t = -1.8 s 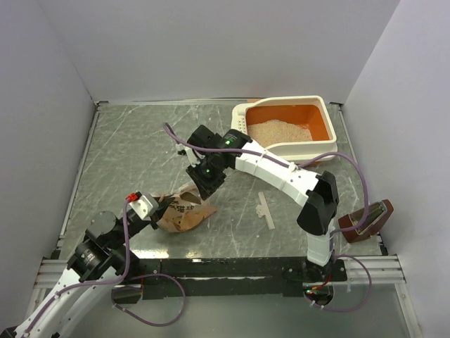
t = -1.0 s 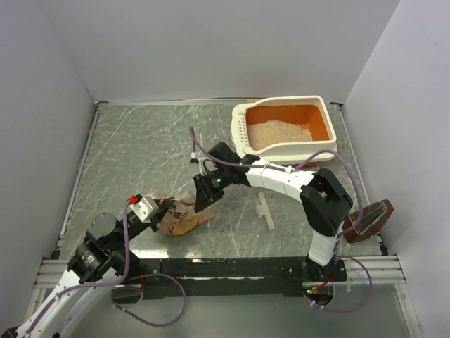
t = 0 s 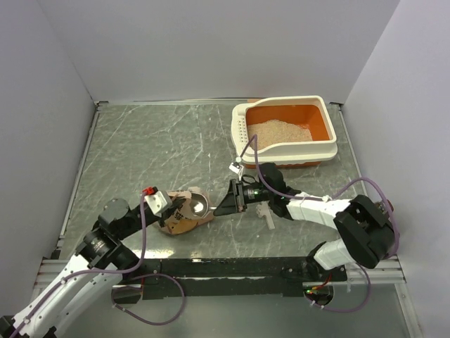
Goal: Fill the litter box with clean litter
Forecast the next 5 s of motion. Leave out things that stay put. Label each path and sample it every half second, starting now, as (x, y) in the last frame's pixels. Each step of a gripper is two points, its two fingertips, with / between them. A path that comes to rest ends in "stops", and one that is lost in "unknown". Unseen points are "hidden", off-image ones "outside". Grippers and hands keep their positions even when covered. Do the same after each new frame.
metal scoop: (200, 206) (210, 206) (221, 212) (224, 213) (226, 213) (227, 198) (231, 180) (241, 151) (269, 121) (289, 121) hidden
robot's left gripper: (186, 199)/(186, 199) (197, 200)/(197, 200) (204, 204)/(204, 204) (204, 203)/(204, 203) (200, 201)/(200, 201) (195, 196)/(195, 196) stops
robot's right gripper: (213, 213)/(214, 213) (226, 213)/(227, 213) (237, 221)/(238, 221) (245, 224)/(246, 224) (248, 227)/(248, 228) (249, 221)/(249, 222) (248, 196)/(249, 198) (254, 168)/(255, 171) (274, 138)/(276, 141) (296, 136)/(300, 138) (285, 133)/(290, 131)

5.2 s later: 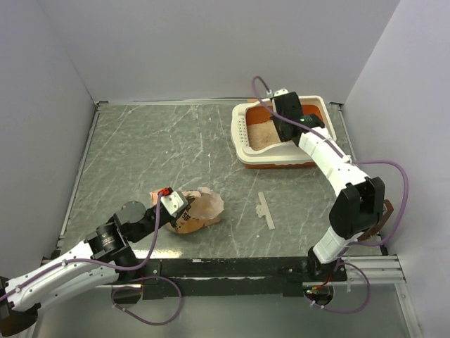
metal scoop: hidden (281, 110) (255, 126) (239, 191) (230, 198) (215, 203) (208, 205) (204, 205) (202, 204) (201, 204) hidden
robot's right gripper: (286, 135)/(291, 133) (286, 126)/(290, 122) (266, 152)/(271, 149) (262, 203)/(266, 198) (253, 207)/(257, 202) (236, 208)/(239, 204) (218, 212)/(220, 208) (213, 203)/(217, 200) (210, 207)/(214, 204) (203, 210)/(207, 210) (199, 213)/(201, 214)

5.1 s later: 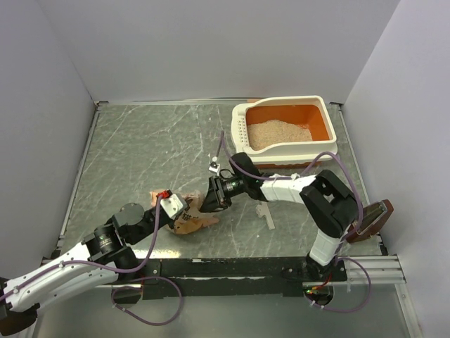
metal scoop: hidden hidden (203, 203) (211, 204) (218, 208) (226, 201) (236, 173) (261, 136) (292, 120) (291, 130) hidden
robot's right gripper: (199, 213)/(201, 214) (206, 211)/(207, 212) (220, 211)/(221, 213) (232, 214)/(233, 215) (242, 220)/(243, 221) (249, 218)/(250, 219) (253, 194)/(254, 196) (271, 154)/(271, 157) (298, 132)/(301, 136) (294, 142)/(299, 143) (303, 135)/(308, 133)

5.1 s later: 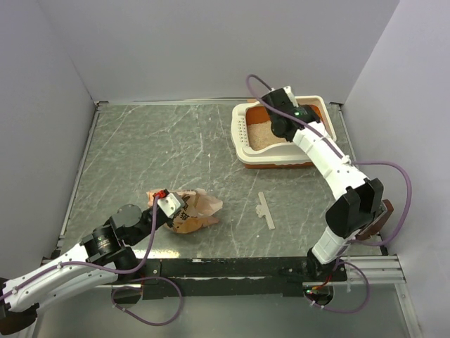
metal scoop: hidden (267, 133) (242, 169) (229, 195) (216, 202) (206, 205) (202, 204) (200, 205) hidden hidden (199, 206)
robot's right gripper: (303, 134)/(308, 132) (277, 149)/(283, 146) (261, 193)/(265, 190) (256, 204)/(260, 200) (240, 209)/(243, 204) (221, 212)/(224, 208) (215, 207)/(218, 203) (207, 216)/(210, 212) (198, 219)/(201, 218) (200, 218)/(202, 218) (211, 218)/(212, 219)

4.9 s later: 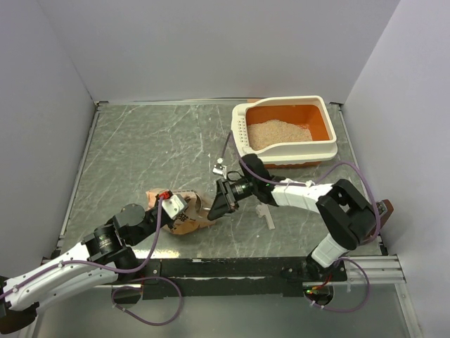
metal scoop: (197, 206) (204, 206) (210, 207) (213, 206) (206, 207) (204, 208) (203, 206) (199, 206) hidden hidden hidden
robot's right gripper: (207, 217)/(209, 218) (220, 220)/(220, 222) (230, 223)/(230, 224) (234, 224)/(235, 224) (223, 220)/(225, 219) (217, 222)/(220, 221) (219, 214)/(222, 213) (209, 214)/(213, 212) (199, 219)/(202, 218) (197, 220)/(199, 220) (209, 220)/(210, 221)

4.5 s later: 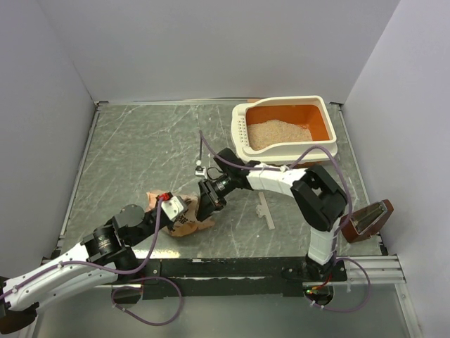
metal scoop: hidden hidden hidden (215, 210) (221, 206) (226, 187) (251, 134) (293, 113) hidden (283, 113) (255, 94)
robot's right gripper: (197, 220)/(199, 220) (208, 220)/(209, 221) (226, 223)/(227, 223) (235, 230)/(236, 230) (241, 233)/(242, 233) (245, 213)/(246, 214) (256, 158)/(258, 161) (292, 137)/(295, 139) (292, 147)/(297, 147) (297, 135)/(300, 132) (275, 125)/(280, 123)

